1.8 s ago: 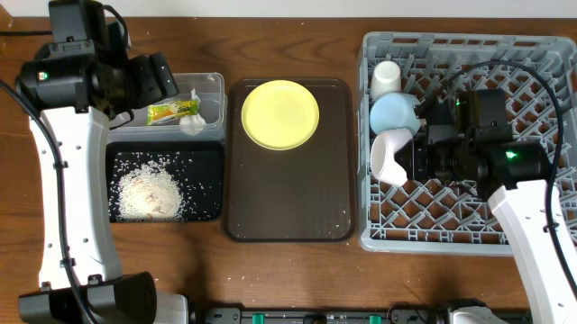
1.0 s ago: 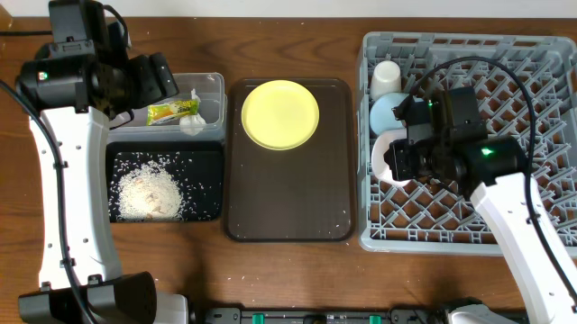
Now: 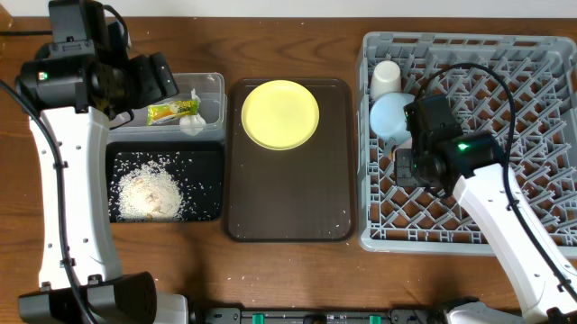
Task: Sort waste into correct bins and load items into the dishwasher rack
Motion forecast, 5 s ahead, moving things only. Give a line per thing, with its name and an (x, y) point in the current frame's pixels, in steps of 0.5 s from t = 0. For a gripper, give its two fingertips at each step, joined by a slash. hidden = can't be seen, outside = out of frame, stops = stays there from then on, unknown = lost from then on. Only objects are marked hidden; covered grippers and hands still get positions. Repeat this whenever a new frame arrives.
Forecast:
pink bowl: (419, 160) (422, 161) (421, 163) (420, 164) (420, 163) (420, 163) (421, 159) (423, 155) (423, 154) (424, 152) (432, 166)
robot's right gripper: (411, 170)/(415, 170) (413, 163)/(414, 163) (402, 180)/(405, 180) (403, 168)/(407, 167) (397, 172)/(408, 171) (399, 188)/(403, 188) (400, 183)/(404, 182) (399, 177)/(407, 176) (375, 159)/(386, 158) (361, 158)/(365, 158) (374, 176)/(375, 176)

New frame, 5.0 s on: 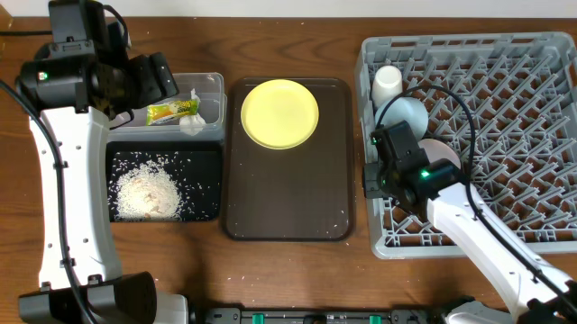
robot's right gripper: (374, 176)/(375, 176) (366, 162)/(373, 161) (328, 164)/(332, 162) (331, 190)/(333, 188) (350, 191)/(353, 189) (344, 166)/(350, 163) (386, 186)/(417, 169) (412, 192)/(451, 173) (423, 183)/(449, 173) (422, 182)/(452, 171) (400, 172)/(435, 162)

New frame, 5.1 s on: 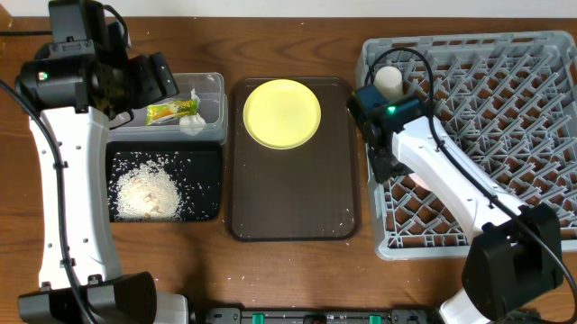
yellow plate: (282, 114) (282, 114) (282, 114) (282, 114) (282, 114) (282, 114) (282, 114) (282, 114) (284, 120) (286, 129) (287, 132)
robot's right gripper: (393, 170)/(427, 160) (398, 180)/(435, 166) (410, 189)/(445, 174) (423, 184)/(446, 175) (422, 181)/(444, 173) (406, 168)/(434, 159) (317, 76)/(340, 70) (279, 133)/(292, 127) (294, 157)/(303, 153) (291, 136)/(306, 129) (321, 118)/(337, 112)

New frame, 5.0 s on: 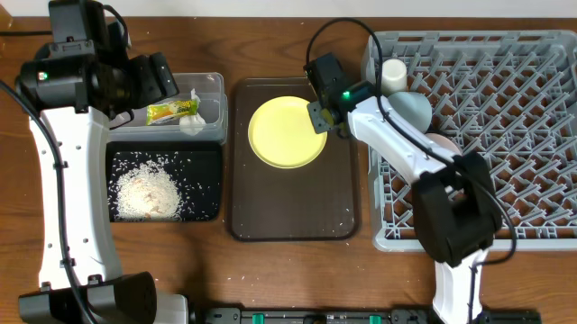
yellow plate: (288, 132) (286, 134) (293, 120) (396, 39) (499, 56) (463, 93) (457, 97) (457, 95) stops
robot's right gripper: (321, 116)/(337, 111) (315, 130)/(329, 125) (321, 109)/(321, 109) outside (547, 50)/(547, 50) (500, 72)/(500, 72) (497, 68)/(504, 66) (485, 48)/(486, 47) (475, 43)/(490, 38) (531, 52)/(531, 52) (518, 78)/(518, 78)

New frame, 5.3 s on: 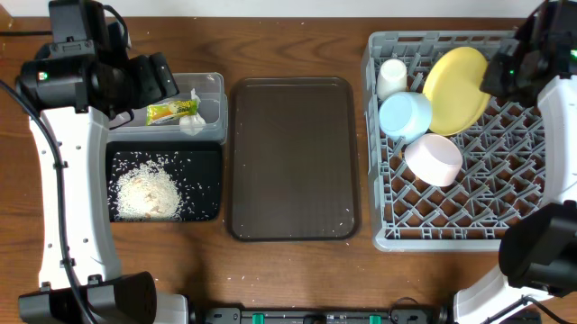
yellow plate: (457, 91) (444, 80) stops
robot's right gripper: (493, 82)/(493, 82) (465, 78)/(468, 79) (436, 64)/(489, 64) (432, 67)/(487, 66) (433, 70)/(489, 68) (494, 113)/(573, 112) (481, 189)/(553, 188) (442, 175)/(499, 171) (422, 180)/(469, 179) (419, 184)/(466, 182) (419, 184)/(466, 182)

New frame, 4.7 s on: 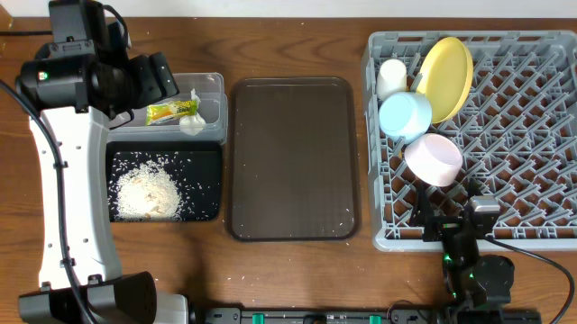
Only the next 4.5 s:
robot's left gripper: (125, 98)/(171, 81) (125, 98)/(171, 81) (113, 110)/(166, 95) (133, 219)/(182, 208) (148, 174)/(192, 173) stops

